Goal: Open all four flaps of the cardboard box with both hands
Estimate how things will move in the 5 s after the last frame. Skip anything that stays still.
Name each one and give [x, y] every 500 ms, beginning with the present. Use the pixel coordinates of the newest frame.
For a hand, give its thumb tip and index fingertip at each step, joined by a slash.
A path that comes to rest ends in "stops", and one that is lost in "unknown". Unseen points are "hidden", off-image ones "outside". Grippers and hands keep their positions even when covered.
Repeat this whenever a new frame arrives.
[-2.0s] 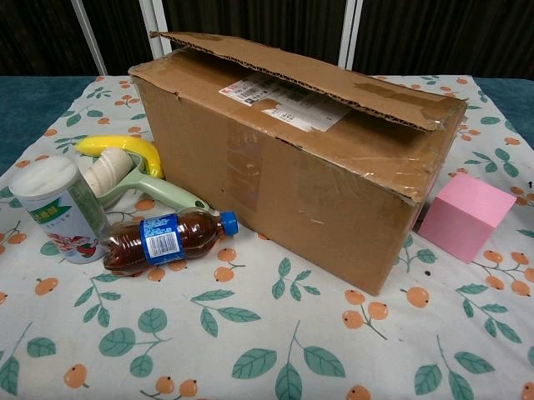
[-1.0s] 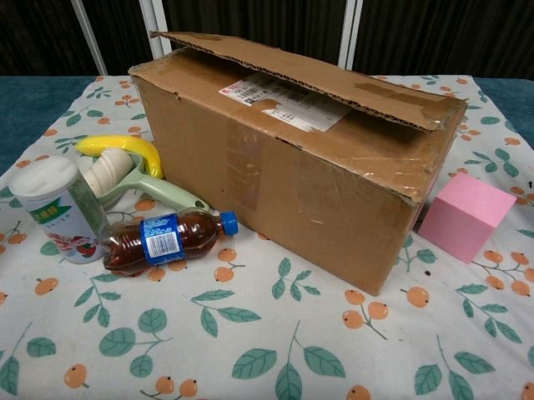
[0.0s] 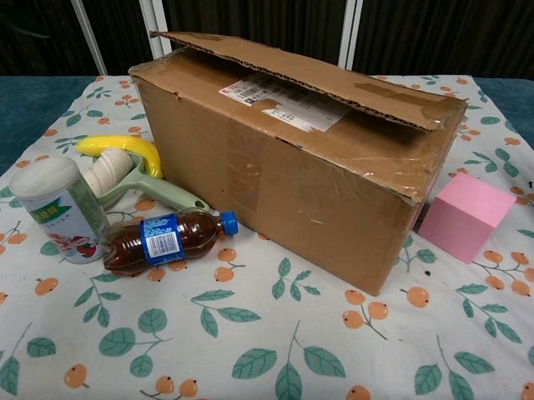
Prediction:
brown cardboard box: [295, 150] [295, 150] [295, 149] [297, 141] [303, 135] [298, 147] [295, 152] stops
left robot hand: [10, 17]/[50, 36] [87, 21]/[134, 49] [153, 35]/[184, 53] [200, 15]/[230, 39] outside outside outside outside outside [227, 13]/[249, 35] [225, 18]/[252, 46]

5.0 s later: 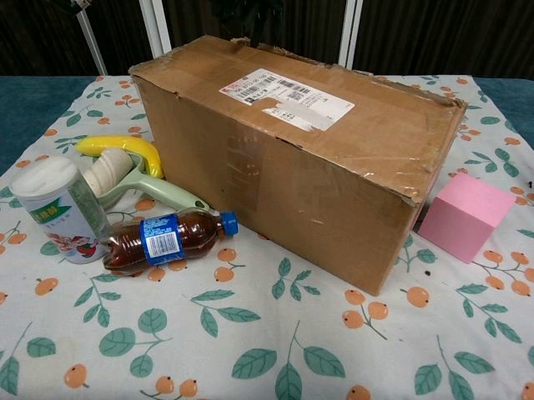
brown cardboard box: [295, 152] [295, 148] [295, 139] [297, 132] [300, 130] [295, 137] [267, 175] [262, 190] stops
left robot hand: [225, 18]/[254, 47] [214, 12]/[234, 33] [205, 1]/[224, 12] outside outside outside outside outside outside outside outside

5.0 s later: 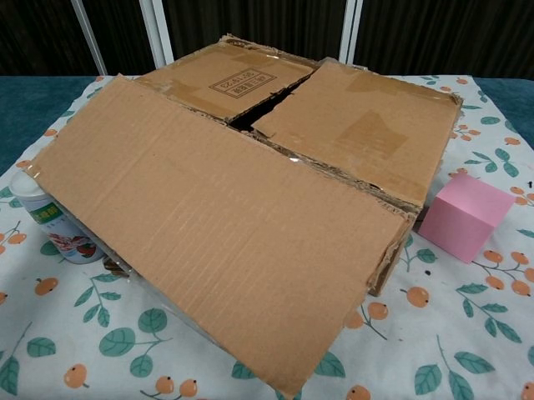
right robot hand: outside outside [315, 29]/[296, 42] [309, 70]/[293, 83] [313, 78]/[297, 87] [324, 55]/[306, 64] [341, 24]/[324, 31] [355, 8]/[338, 14] outside outside outside

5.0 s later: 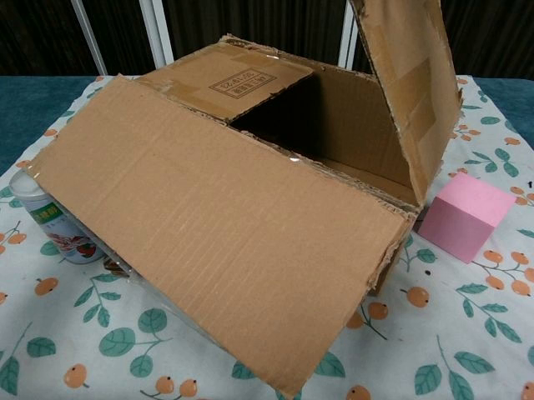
brown cardboard box: [266, 181] [266, 182] [265, 184] [269, 185] [278, 186] [281, 190] stops
left robot hand: outside outside outside outside outside outside outside outside [260, 3]/[315, 13] [300, 52]/[329, 77] [306, 80]/[308, 111]

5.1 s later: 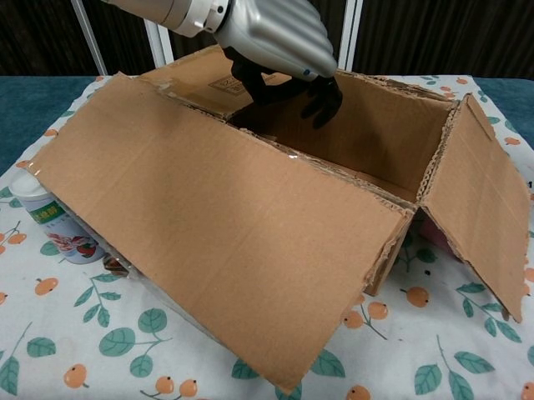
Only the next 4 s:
brown cardboard box: [281, 190] [281, 192] [280, 190] [276, 184] [275, 182] [272, 180] [273, 182] [276, 186] [276, 186]
left robot hand: [305, 84]/[302, 116] [291, 98]/[287, 129] [294, 104]/[291, 132] [273, 61]/[266, 89] outside outside outside outside outside

